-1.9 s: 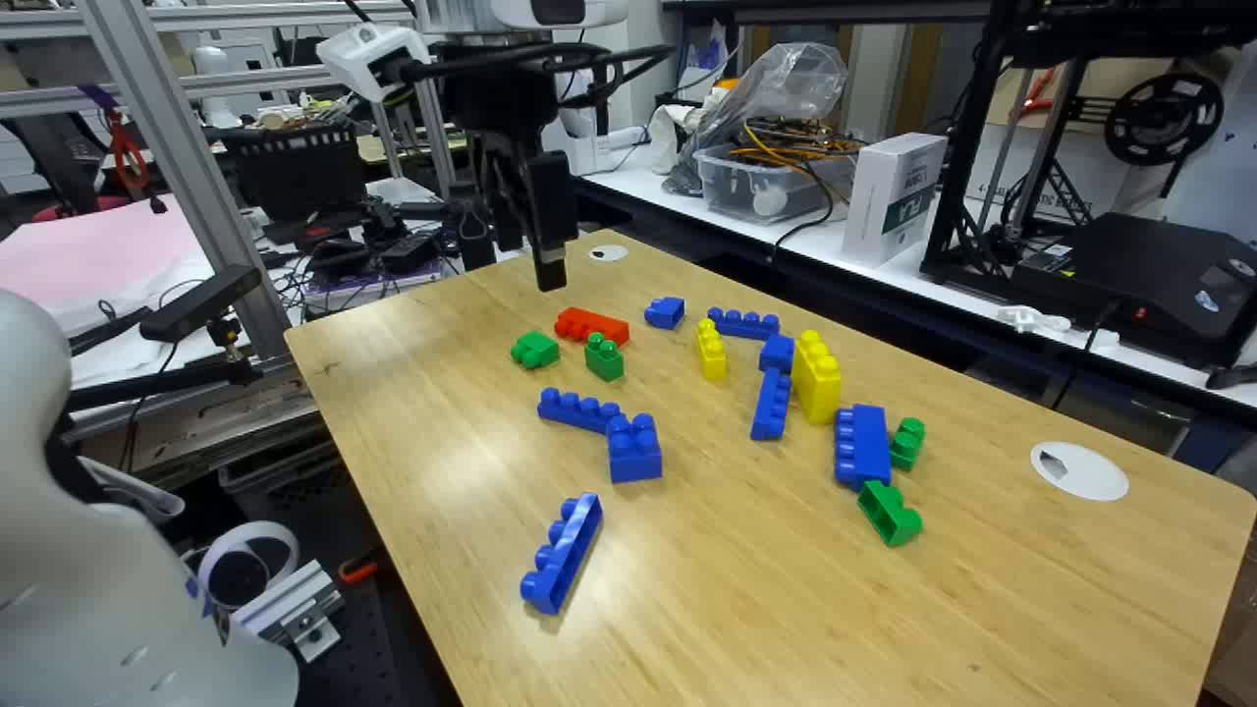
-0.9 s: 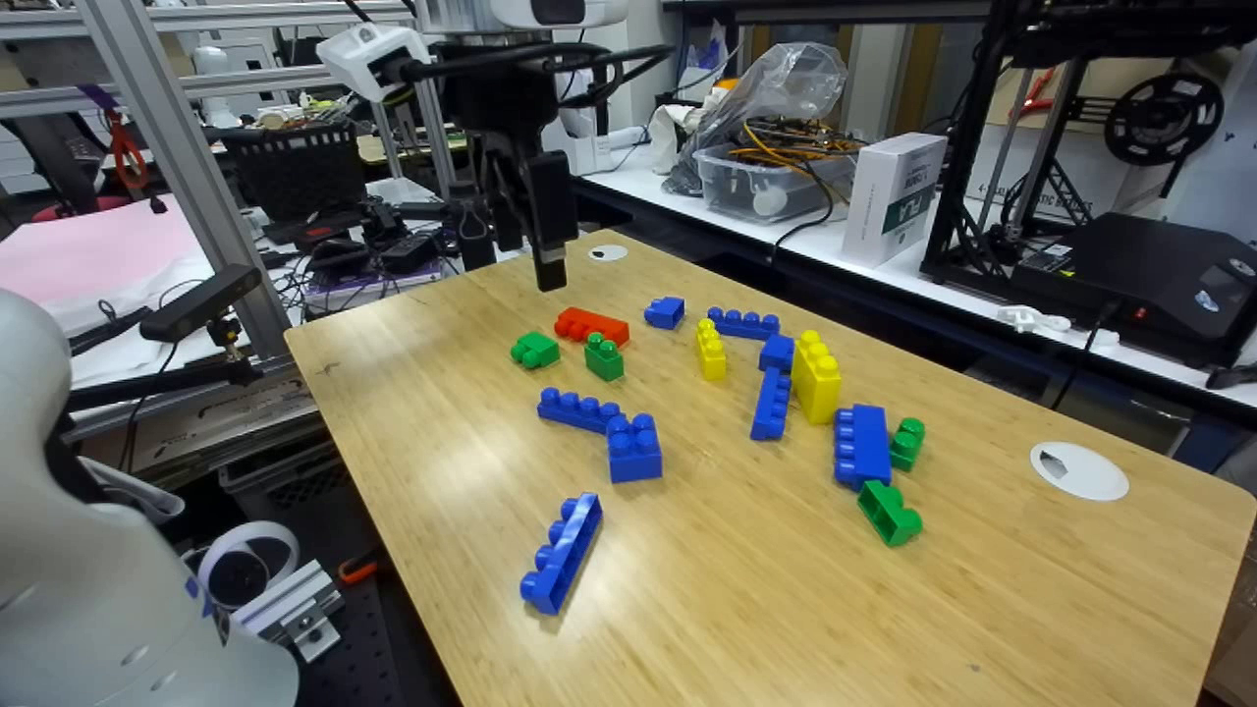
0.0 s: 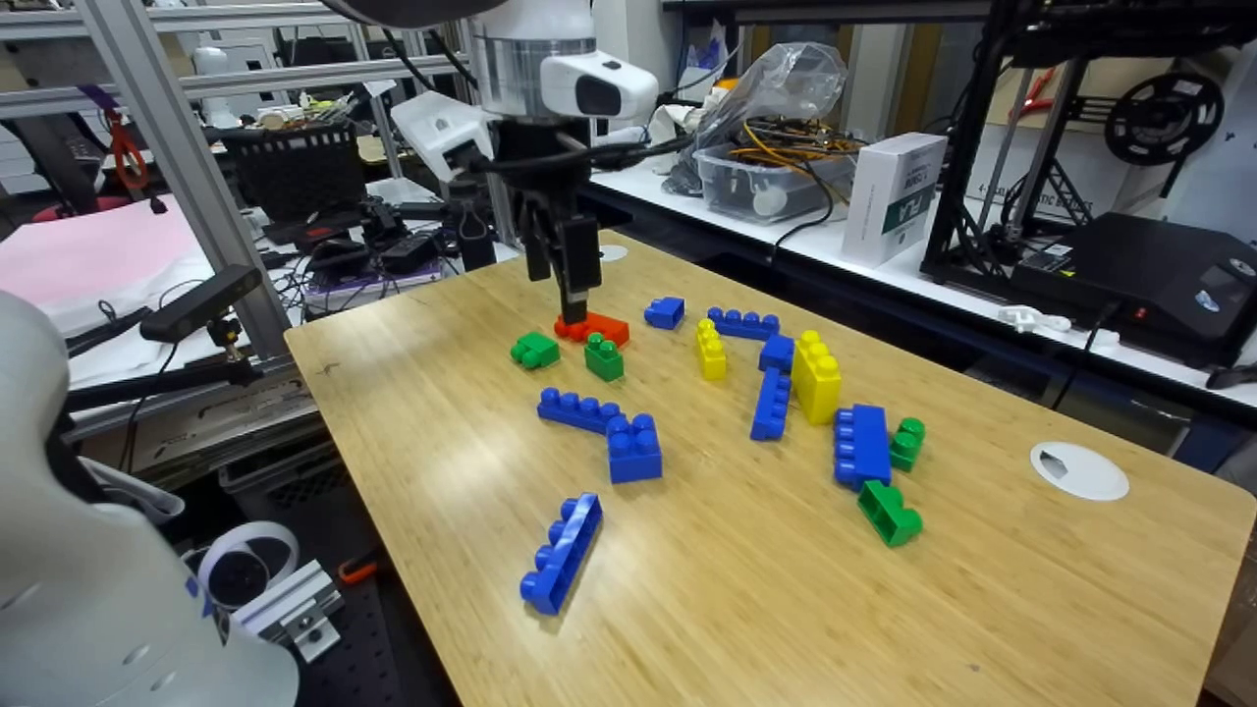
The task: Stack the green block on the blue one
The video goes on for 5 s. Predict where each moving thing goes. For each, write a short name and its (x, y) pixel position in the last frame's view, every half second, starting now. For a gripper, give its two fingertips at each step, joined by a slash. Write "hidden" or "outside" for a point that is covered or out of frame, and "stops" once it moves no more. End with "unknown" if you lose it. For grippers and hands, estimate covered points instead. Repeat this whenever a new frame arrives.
gripper: (577, 319)/(542, 281) (559, 319)/(537, 279) (585, 314)/(570, 276) (634, 313)/(625, 277) (656, 315)/(661, 282) (615, 328)/(634, 302) (576, 336)/(603, 315) (585, 352)/(615, 329) (589, 367)/(623, 344) (593, 368)/(617, 352) (604, 364)/(615, 354)

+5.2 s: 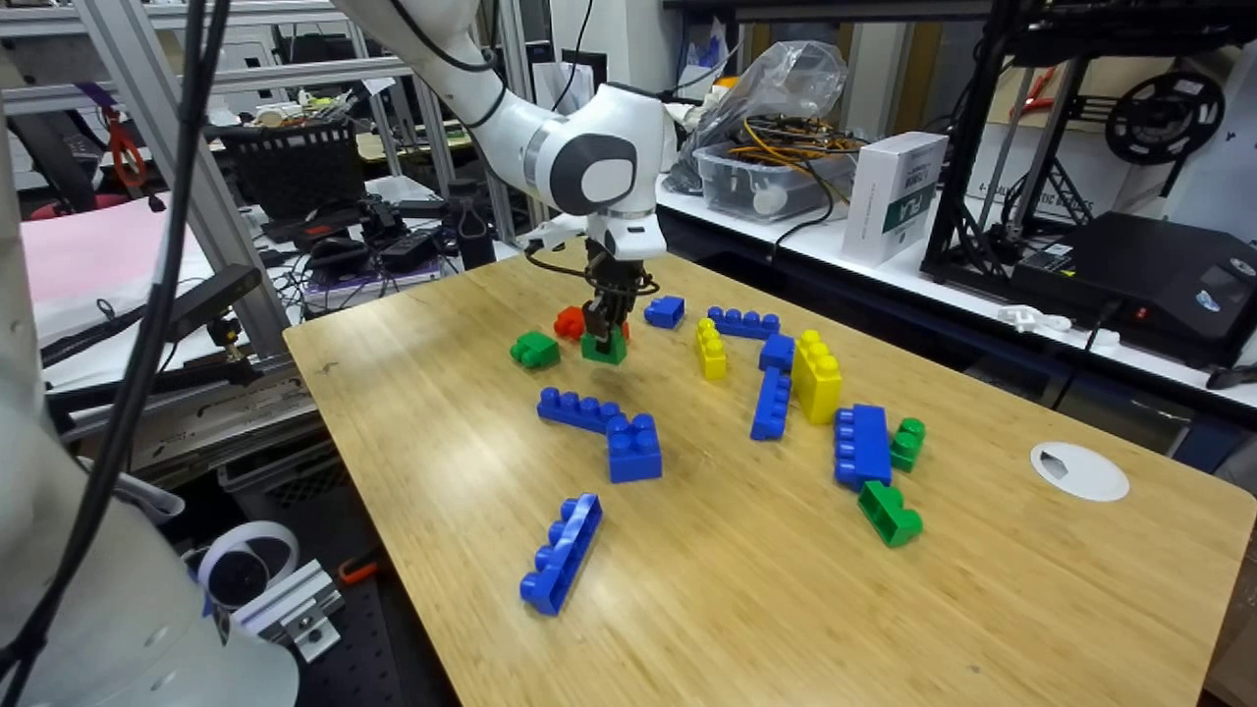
green two-stud block: (603, 342) (582, 303) (591, 344) (597, 366) (617, 384) (639, 401) (636, 400) (632, 397) (625, 396) (619, 407) (623, 409)
gripper: (605, 351)/(614, 341) (590, 311)/(591, 299) (604, 350)/(599, 335) (611, 378)/(606, 361) (632, 402)/(626, 385) (651, 412)/(645, 396) (653, 409)/(648, 394) (644, 406)/(641, 391) (637, 404)/(634, 389) (631, 414)/(626, 400) (635, 415)/(627, 401)

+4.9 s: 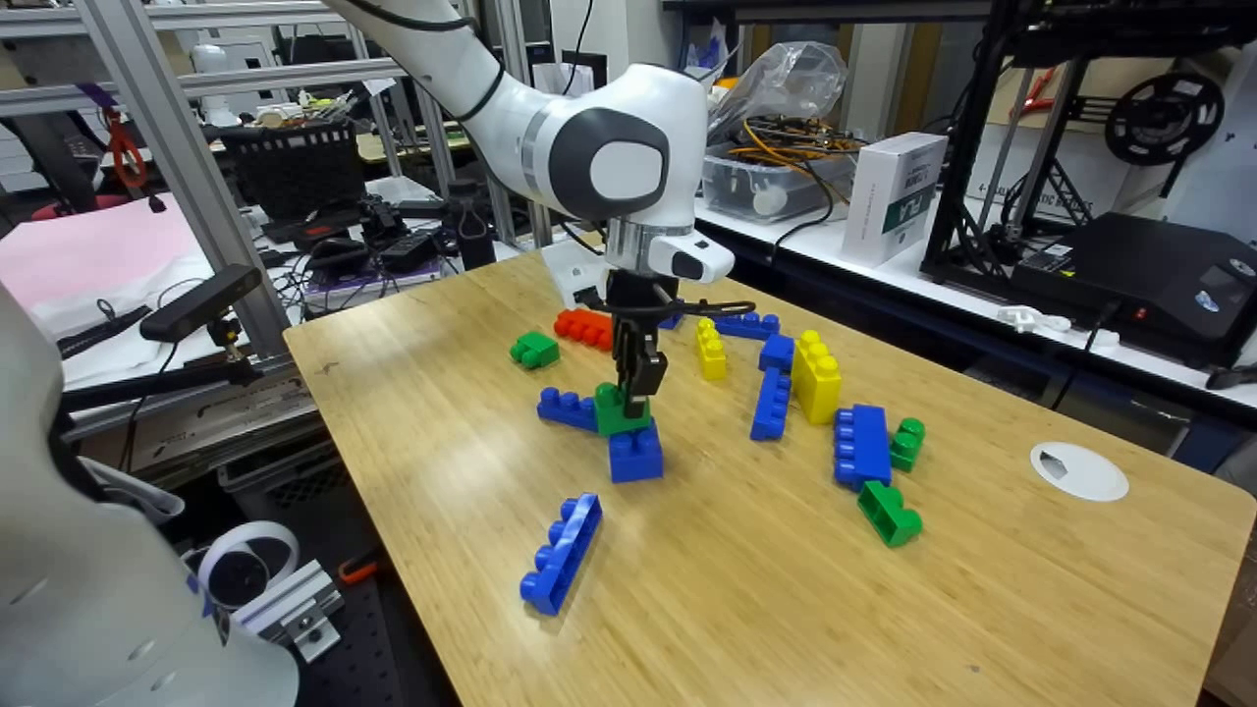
gripper: (634, 415)/(626, 401) (641, 413)/(633, 399) (644, 409)/(637, 395) (643, 412)/(638, 398) (642, 426)/(638, 411) (644, 426)/(638, 404) (650, 399)/(637, 360) (610, 360)/(592, 319) (567, 323)/(537, 285) (551, 322)/(516, 283) (550, 323)/(515, 284)

